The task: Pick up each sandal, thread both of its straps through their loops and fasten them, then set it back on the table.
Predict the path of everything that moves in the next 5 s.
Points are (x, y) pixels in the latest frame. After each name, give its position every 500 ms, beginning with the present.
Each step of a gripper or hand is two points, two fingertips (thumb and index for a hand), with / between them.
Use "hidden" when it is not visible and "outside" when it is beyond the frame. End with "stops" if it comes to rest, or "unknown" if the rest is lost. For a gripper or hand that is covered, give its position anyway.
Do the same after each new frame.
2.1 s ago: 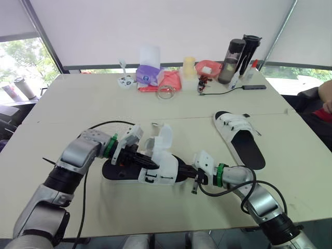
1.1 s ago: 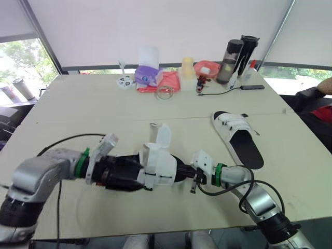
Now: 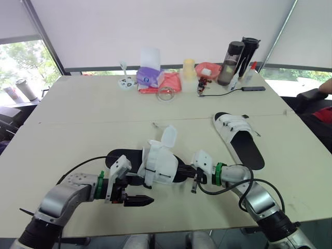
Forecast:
left gripper: (148, 182)/(154, 200) (143, 201)/(147, 212) (139, 220)/(140, 224) (137, 223)/(138, 227) (154, 162)/(155, 165) (150, 134)/(158, 140) (137, 122)/(147, 128) (152, 131)/(152, 137) (154, 130)/(154, 133) (158, 118)/(157, 121) (158, 115)/(156, 118)

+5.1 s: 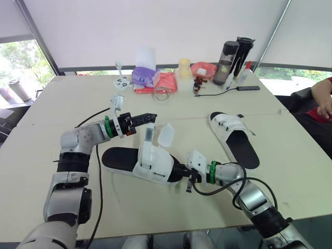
left gripper: (157, 115)/(156, 118) (159, 130)/(157, 133) (159, 134)/(158, 137) (158, 137)/(157, 140) (162, 136)/(162, 138) (170, 132)/(170, 134) (178, 122)/(179, 123) (181, 120)/(181, 122) (176, 129)/(175, 132) (169, 140)/(167, 145) (158, 139)/(160, 149)

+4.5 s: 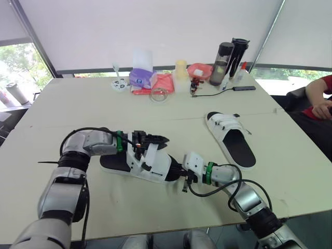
left gripper: (169, 140)/(167, 145) (158, 139)/(160, 149) (146, 138)/(152, 152) (145, 146)/(152, 164) (153, 163)/(159, 183) (155, 173)/(158, 191) (157, 182)/(158, 186) (161, 164)/(162, 166) (159, 156)/(160, 158) (157, 153)/(158, 155) (159, 157)/(160, 159)
human hand: (330, 109)/(327, 119) outside outside outside outside outside outside (278, 101)/(272, 100) (286, 100)/(280, 100) (328, 101)/(322, 109) (329, 102)/(324, 112)

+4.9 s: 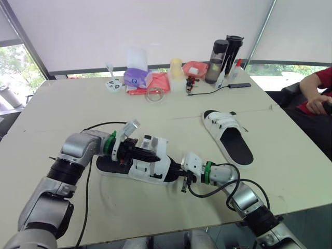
left gripper: (159, 158)/(160, 160) (159, 156)/(160, 158) (158, 155)/(159, 157) (157, 159)/(158, 160) (155, 165)/(156, 167) (155, 168)/(155, 170) (154, 173)/(153, 175) (149, 179)/(148, 185) (139, 187)/(136, 203) (151, 177)/(155, 193) (159, 174)/(161, 188)

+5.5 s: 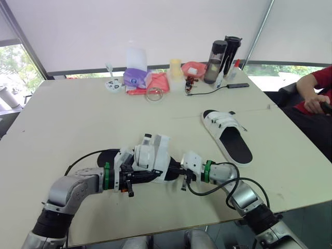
left gripper: (160, 173)/(159, 175) (155, 185)/(154, 187) (144, 210)/(143, 212) (147, 206)/(146, 208) (155, 159)/(155, 161) (153, 143)/(152, 153) (144, 152)/(140, 177) (150, 174)/(144, 193) (156, 185)/(150, 198) (162, 181)/(159, 186) (166, 159)/(165, 161)

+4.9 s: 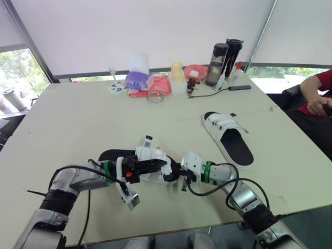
left gripper: (167, 162)/(165, 164) (164, 144)/(163, 147) (161, 144)/(162, 145) (164, 142)/(164, 144) (161, 133)/(166, 137) (157, 126)/(169, 133) (164, 132)/(172, 138) (170, 131)/(170, 133) (165, 136)/(165, 138) (163, 138)/(165, 143) (145, 115)/(155, 120)

